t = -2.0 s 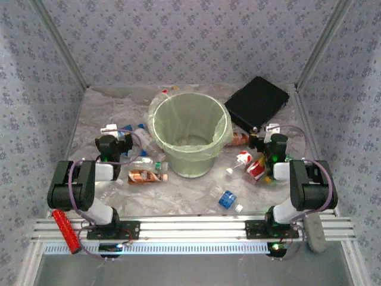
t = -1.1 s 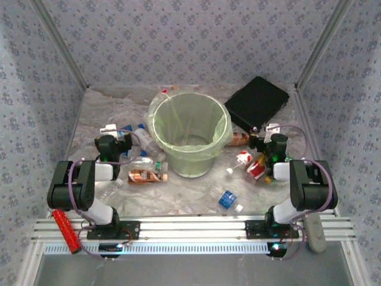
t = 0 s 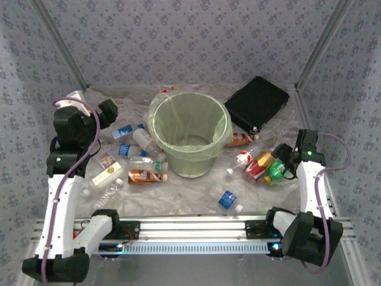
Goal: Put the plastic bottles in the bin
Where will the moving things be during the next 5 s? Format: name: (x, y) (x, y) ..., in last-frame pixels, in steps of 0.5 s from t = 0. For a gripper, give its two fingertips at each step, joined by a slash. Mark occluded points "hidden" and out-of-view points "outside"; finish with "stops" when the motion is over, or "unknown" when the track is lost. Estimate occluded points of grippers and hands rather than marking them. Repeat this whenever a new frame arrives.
green bottle with yellow cap: (277, 169) (278, 170) (279, 170) (285, 133) (229, 100) (196, 120) (191, 135) (192, 144) stops
robot's left gripper: (92, 112)/(111, 103) (141, 122)/(157, 118) (148, 129)/(164, 125) (152, 129)/(166, 125) (154, 128)/(168, 125) (154, 128)/(167, 124) (153, 127)/(166, 124) stops
robot's right gripper: (277, 154)/(292, 167) (273, 162)/(285, 174) (275, 164)/(283, 174) (283, 136)/(292, 145) (225, 92)/(237, 94) (185, 124)/(197, 121) (187, 142)/(197, 138) (183, 146)/(199, 141) (202, 116)/(222, 112) (256, 150)/(275, 157) (259, 162)/(275, 173)

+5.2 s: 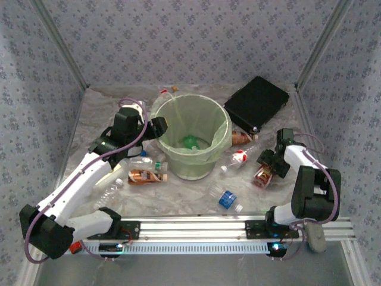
green bottle with yellow cap: (192, 146) (192, 146) (192, 146) (192, 146) hidden hidden (199, 145) stops
bottle with gold and red label: (267, 170) (268, 156) (261, 104) (206, 113) (191, 132) (188, 143) (185, 151) stops
robot's right gripper: (262, 163)/(276, 172) (267, 154)/(278, 162) (254, 96)/(267, 101) (190, 106)/(203, 104) (182, 136)/(193, 133) (179, 145)/(194, 142) (179, 137)/(196, 132) (211, 112)/(232, 110) (249, 135)/(268, 145) (240, 146)/(255, 160) (240, 150)/(252, 163)

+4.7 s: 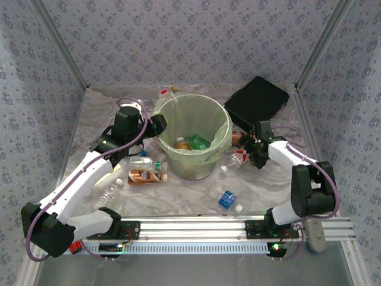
clear bottle with red label and white cap: (242, 155) (246, 157) (255, 148) (261, 117) (236, 99) (200, 114) (195, 133) (194, 140) stops
robot's right gripper: (239, 147)/(253, 161) (241, 151)/(252, 162) (253, 141)/(263, 152) (263, 107)/(272, 116) (229, 86)/(240, 90) (186, 118)/(198, 114) (185, 143)/(197, 138) (182, 144)/(199, 139) (180, 124)/(201, 117) (233, 98)/(257, 103) (252, 120)/(266, 137)

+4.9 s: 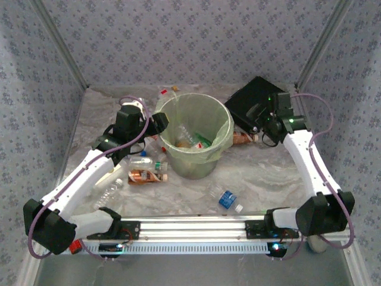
brown coffee bottle: (240, 138) (240, 138) (240, 138) (241, 138) (245, 135) (255, 120) (233, 109) (197, 110) (192, 129) (190, 140) (188, 146)
robot's right gripper: (253, 115)/(270, 131) (245, 127)/(254, 145) (239, 130)/(247, 148) (239, 132)/(245, 146) (240, 133)/(245, 144) (257, 122)/(262, 132) (238, 80)/(249, 85) (187, 109)/(198, 106) (185, 131)/(196, 127) (181, 135)/(197, 130) (182, 120)/(203, 111)

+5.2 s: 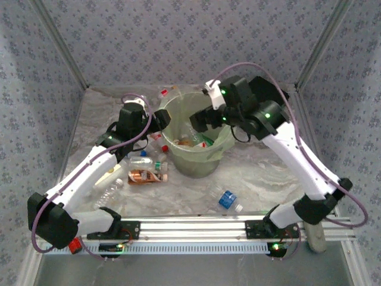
clear bottle with blue label and white cap: (226, 198) (226, 198) (226, 198) (226, 198) (227, 198) (238, 179) (252, 154) (248, 112) (195, 100) (187, 127) (188, 135)
robot's right gripper: (194, 118)/(216, 107) (221, 153)/(241, 139) (217, 186)/(235, 177) (215, 195)/(233, 189) (217, 198)/(234, 195) (228, 186)/(240, 187) (242, 155)/(255, 157) (247, 101)/(260, 102) (179, 104)/(191, 99) (181, 131)/(192, 126) (179, 137)/(190, 132)

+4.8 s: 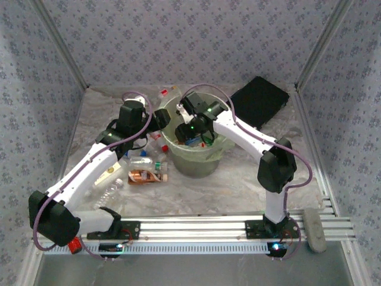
clear bottle with red label and yellow cap: (162, 97) (162, 97) (162, 97) (162, 97) (162, 97) (162, 97) (162, 97) (162, 97) (161, 97) (160, 97) (152, 87)
robot's left gripper: (153, 120)/(167, 115) (153, 120)/(166, 114) (153, 119)/(166, 114) (149, 117)/(165, 113) (127, 97)/(149, 93) (132, 93)/(148, 89) (143, 82)/(157, 80) (154, 98)/(168, 98) (157, 103)/(169, 104) (157, 103)/(167, 104) (129, 79)/(140, 78)
robot's right gripper: (181, 137)/(191, 132) (175, 137)/(190, 131) (175, 133)/(194, 124) (190, 113)/(212, 102) (222, 106)/(246, 101) (230, 117)/(252, 117) (235, 129)/(253, 133) (234, 133)/(252, 138) (235, 135)/(253, 140) (237, 135)/(255, 140) (238, 133)/(256, 138)

